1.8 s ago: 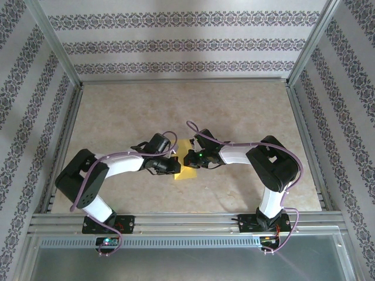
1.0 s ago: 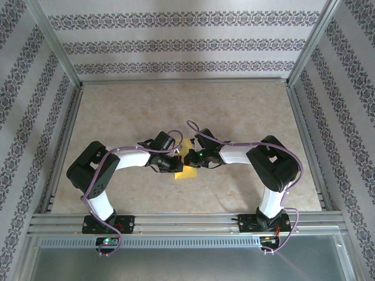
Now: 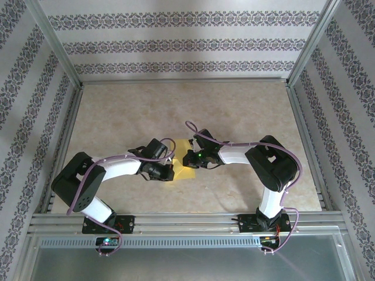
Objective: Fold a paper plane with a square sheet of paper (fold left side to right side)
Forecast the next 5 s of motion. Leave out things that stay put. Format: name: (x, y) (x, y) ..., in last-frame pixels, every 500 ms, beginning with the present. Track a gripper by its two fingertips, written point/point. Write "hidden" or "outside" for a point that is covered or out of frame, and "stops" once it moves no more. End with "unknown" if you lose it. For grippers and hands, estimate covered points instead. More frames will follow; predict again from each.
yellow paper sheet: (182, 159) (182, 159) (182, 159) (182, 159) (181, 157) (180, 155) (181, 146) (186, 117) (186, 108) (183, 113) (180, 118)
robot's left gripper: (173, 179)/(173, 179) (170, 170)/(172, 170) (170, 162)/(174, 160) (174, 161)/(175, 161) (171, 155)/(171, 155) (169, 156)/(169, 156) (162, 150)/(169, 148) (153, 136)/(161, 131) (165, 125)/(169, 120) (176, 120)/(176, 119) (173, 123)/(173, 123)
robot's right gripper: (184, 165)/(184, 165) (179, 157)/(184, 158) (190, 147)/(204, 152) (192, 149)/(205, 154) (185, 156)/(195, 159) (177, 151)/(184, 154) (180, 148)/(181, 149) (191, 118)/(191, 118) (191, 109)/(191, 109) (188, 111)/(188, 111) (199, 114)/(203, 116)

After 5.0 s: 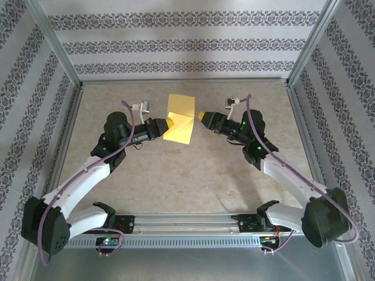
yellow paper sheet: (180, 118) (170, 136) (173, 155) (180, 162) (182, 164) stops
robot's left gripper: (173, 123)/(173, 123) (169, 145)/(169, 145) (169, 160)/(169, 160) (184, 168)/(190, 170) (189, 164)/(200, 165) (154, 144)/(170, 142) (140, 143)/(159, 140) (139, 145)/(157, 141) (141, 147)/(159, 143) (160, 157)/(171, 155) (166, 167)/(174, 165)
robot's right gripper: (199, 115)/(204, 116) (226, 130)/(246, 133) (244, 136)/(265, 143) (244, 138)/(264, 145) (235, 142)/(250, 147) (219, 148)/(227, 151) (200, 159)/(201, 160) (193, 161)/(193, 161) stops

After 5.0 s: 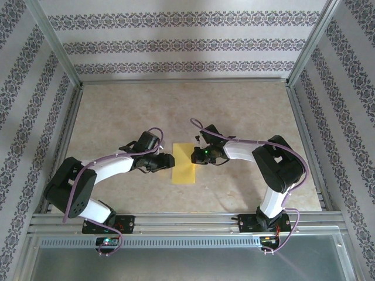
robot's left gripper: (166, 167)/(174, 165) (169, 168)/(176, 166) (172, 168)/(177, 166) (176, 164)/(179, 163) (174, 166)/(178, 165) (175, 167)/(175, 167) (173, 164)/(174, 164) stops
robot's right gripper: (193, 161)/(193, 161) (192, 161)/(192, 161) (192, 161)/(192, 161) (192, 161)/(192, 161) (192, 161)/(192, 161) (193, 159)/(195, 159) (201, 140)/(213, 138) (191, 169)/(203, 156) (183, 188)/(190, 173) (176, 180)/(180, 171) (178, 174)/(179, 174)

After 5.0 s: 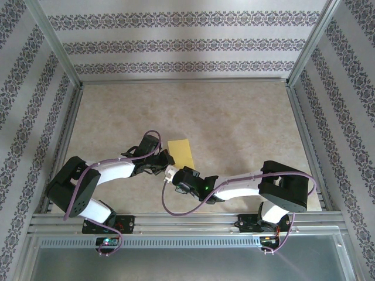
robot's left gripper: (174, 164)/(174, 164) (169, 161)/(175, 158) (173, 151)/(175, 150) (185, 147)/(186, 147) (183, 156)/(183, 156) stops
robot's right gripper: (178, 174)/(179, 173) (180, 173)/(180, 172) (183, 174)/(183, 173) (180, 175)/(181, 175) (182, 174)/(182, 174) (187, 171)/(187, 171) (191, 169)/(192, 169) (193, 166)/(193, 166) stops

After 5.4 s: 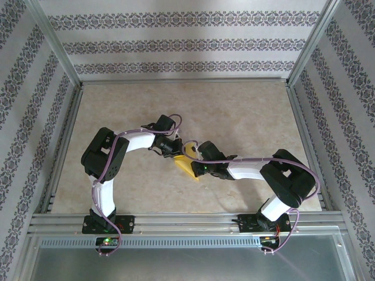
robot's left gripper: (183, 155)/(185, 155) (180, 141)/(182, 140) (177, 158)/(177, 158) (187, 161)/(187, 160) (187, 164)/(188, 163) (186, 164)/(187, 164) (185, 166)/(185, 166) stops
robot's right gripper: (193, 166)/(193, 166) (193, 166)/(193, 166) (193, 166)/(193, 166) (193, 166)/(193, 166) (193, 166)/(193, 166) (193, 166)/(193, 166) (192, 166)/(192, 165) (191, 165)/(192, 165) (191, 165)/(192, 165) (190, 164)/(194, 162) (193, 156)/(196, 156)

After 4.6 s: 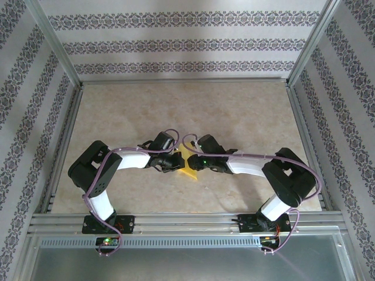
robot's right gripper: (190, 162)/(195, 160) (192, 159)/(194, 158) (191, 174)/(192, 174) (191, 176)/(192, 176) (192, 178)/(192, 178) (192, 179)/(192, 179) (192, 180)/(192, 180) (193, 182)/(194, 182) (197, 181)/(197, 181) (191, 176)/(191, 176) (193, 178)/(193, 178)

